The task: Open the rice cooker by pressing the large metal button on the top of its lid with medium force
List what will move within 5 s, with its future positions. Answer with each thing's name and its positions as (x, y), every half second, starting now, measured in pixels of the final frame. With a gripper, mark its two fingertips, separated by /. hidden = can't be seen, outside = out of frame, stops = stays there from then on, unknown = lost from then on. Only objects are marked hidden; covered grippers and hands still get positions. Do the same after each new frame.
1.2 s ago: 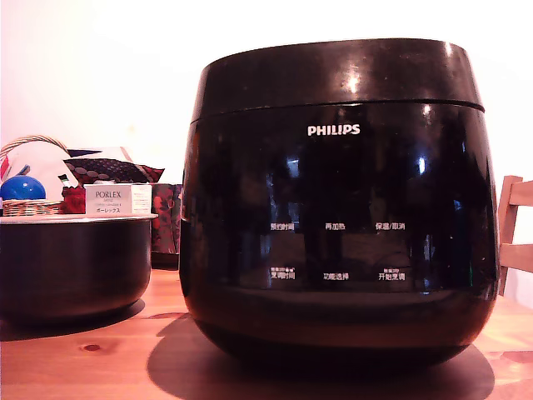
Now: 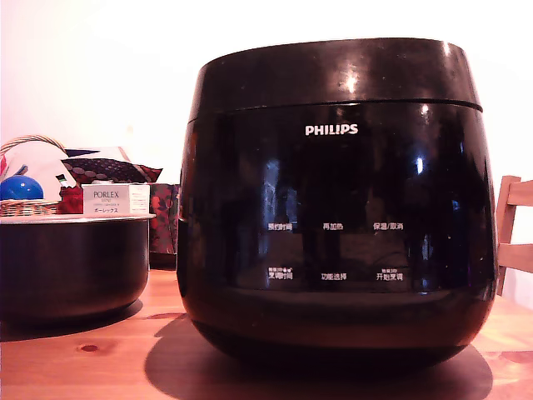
black rice cooker lid: (335, 75) (335, 75) (335, 75) (335, 75) (335, 75) (335, 75) (335, 75) (335, 75) (335, 68) (332, 53) (328, 47)
black robot gripper: outside outside outside (326, 41)/(328, 29) (336, 48)/(339, 36) (348, 54)/(353, 43) (341, 57)/(346, 47) (334, 57)/(339, 46) (301, 43)/(305, 32) (229, 18)/(231, 8) (158, 17)/(160, 8)

